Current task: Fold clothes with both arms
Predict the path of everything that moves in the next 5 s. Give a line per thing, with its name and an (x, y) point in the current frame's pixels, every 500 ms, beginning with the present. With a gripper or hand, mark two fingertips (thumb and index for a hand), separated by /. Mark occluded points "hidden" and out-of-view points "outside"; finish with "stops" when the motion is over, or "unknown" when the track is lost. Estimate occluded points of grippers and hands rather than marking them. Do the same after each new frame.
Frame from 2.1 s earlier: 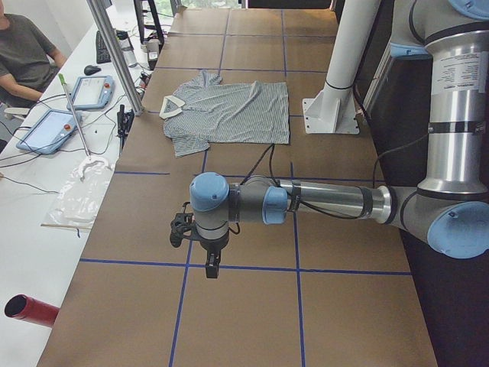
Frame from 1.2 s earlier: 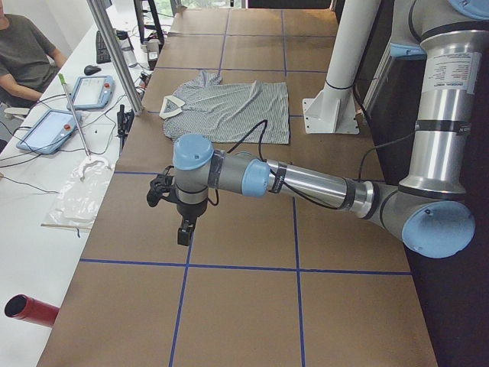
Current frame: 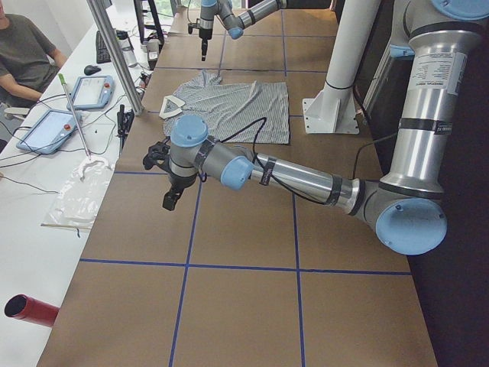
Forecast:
robot's right gripper: (205, 63)/(205, 57) (204, 74)/(204, 67) (206, 77)/(205, 71) (206, 77)/(206, 72) (205, 75)/(205, 75) (205, 74)/(205, 74) (212, 82)/(211, 82) (195, 98)/(195, 98) (192, 103)/(192, 101) (192, 102)/(191, 94) (189, 97)/(189, 87)

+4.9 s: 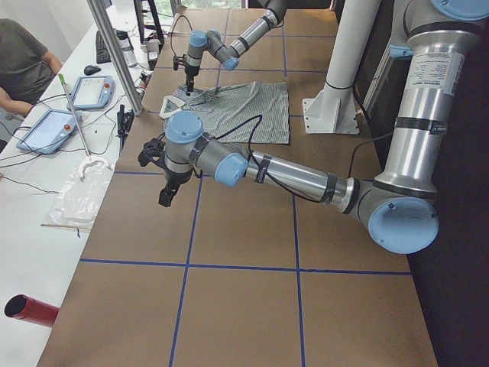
robot's left gripper: (167, 204)/(181, 183) (166, 202)/(180, 181) (165, 201)/(180, 181) (165, 200)/(179, 179) (164, 199)/(178, 178) (169, 186)/(179, 165) (183, 159)/(186, 142) (186, 151)/(185, 135) (177, 155)/(177, 141) (177, 156)/(178, 143) (176, 159)/(178, 146)
robot's right gripper: (190, 97)/(189, 88) (187, 92)/(187, 83) (186, 91)/(186, 86) (186, 86)/(186, 86) (185, 83)/(185, 83) (186, 82)/(185, 75) (202, 63)/(201, 53) (212, 53)/(211, 44) stops

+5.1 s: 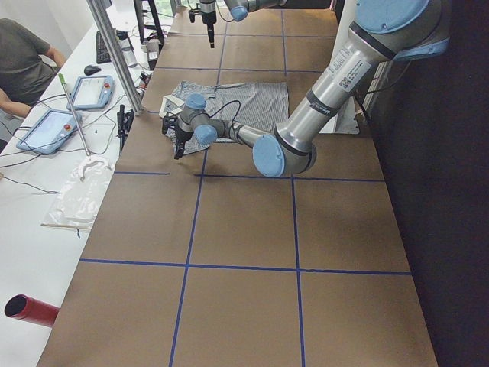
human hand on the right: outside outside outside outside outside outside (15, 15)/(7, 8) outside outside (50, 72)/(53, 76) outside
robot's left gripper: (177, 159)/(178, 147) (178, 159)/(179, 147) (178, 159)/(179, 149) (178, 154)/(178, 152) (179, 141)/(179, 141) (188, 125)/(188, 125) (188, 117)/(188, 117) (185, 118)/(184, 113) (187, 117)/(185, 103) (202, 121)/(201, 107) (217, 117)/(217, 102)
robot's right gripper: (214, 50)/(213, 42) (214, 50)/(213, 42) (214, 50)/(213, 42) (214, 50)/(213, 42) (214, 50)/(214, 43) (215, 51)/(214, 43) (215, 51)/(214, 43) (215, 51)/(214, 43) (215, 52)/(214, 44) (225, 56)/(226, 50) (250, 67)/(252, 62)

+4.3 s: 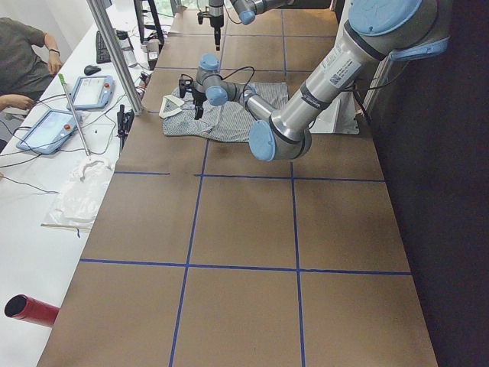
robot's left gripper: (197, 120)/(196, 106) (214, 119)/(213, 104) (219, 116)/(219, 101) (220, 113)/(221, 98) (221, 111)/(222, 95) (222, 110)/(222, 95) (226, 111)/(226, 95) (265, 124)/(259, 109) (295, 138)/(286, 126) (294, 145)/(285, 134) (292, 148)/(283, 137)
robot's right gripper: (220, 53)/(220, 46) (242, 64)/(243, 58) (266, 79)/(268, 73) (278, 87)/(280, 80) (281, 88)/(283, 81) (283, 86)/(283, 86) (283, 84)/(283, 83) stops

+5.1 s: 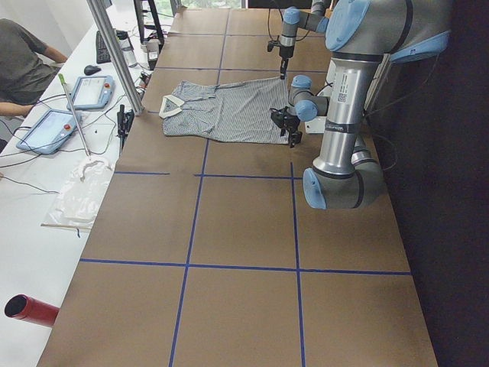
striped polo shirt: (228, 111) (228, 111) (228, 111) (228, 110) (231, 110) (238, 109) (245, 109) (242, 110) (235, 111) (228, 112) (224, 113)
robot's left gripper: (291, 148)/(282, 137) (290, 149)/(281, 139) (289, 148)/(281, 138) (286, 144)/(283, 141) (285, 137)/(284, 137) (289, 126)/(288, 125) (307, 118)/(307, 118) (303, 114)/(303, 114) (269, 120)/(269, 120) (240, 126)/(239, 126) (208, 128)/(208, 128)
robot's right gripper: (283, 80)/(283, 80) (283, 80)/(283, 80) (282, 80)/(282, 79) (282, 79)/(282, 79) (282, 79)/(282, 79) (288, 73)/(288, 73) (297, 66)/(297, 66) (288, 67)/(288, 67) (260, 66)/(260, 66) (239, 68)/(239, 68) (223, 70)/(223, 70)

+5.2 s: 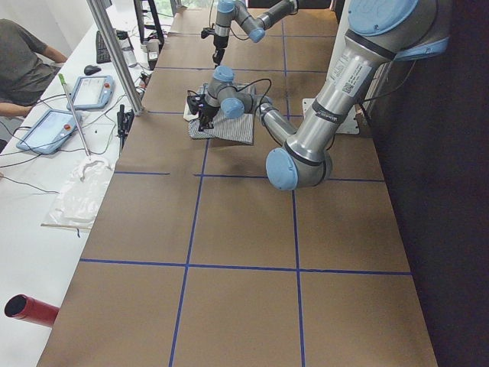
robot's left gripper: (200, 132)/(200, 131) (197, 134)/(197, 133) (197, 134)/(197, 133) (197, 131)/(197, 130) (198, 130)/(198, 129) (201, 133)/(196, 123) (203, 129)/(196, 115) stops
robot's right gripper: (218, 71)/(218, 71) (209, 76)/(209, 76) (204, 75)/(204, 75) (204, 75)/(204, 75) (205, 76)/(205, 75) (207, 77)/(211, 72) (215, 73)/(219, 68) (227, 80)/(232, 75) (244, 89)/(249, 83) (247, 90)/(250, 86) (248, 87)/(248, 87)

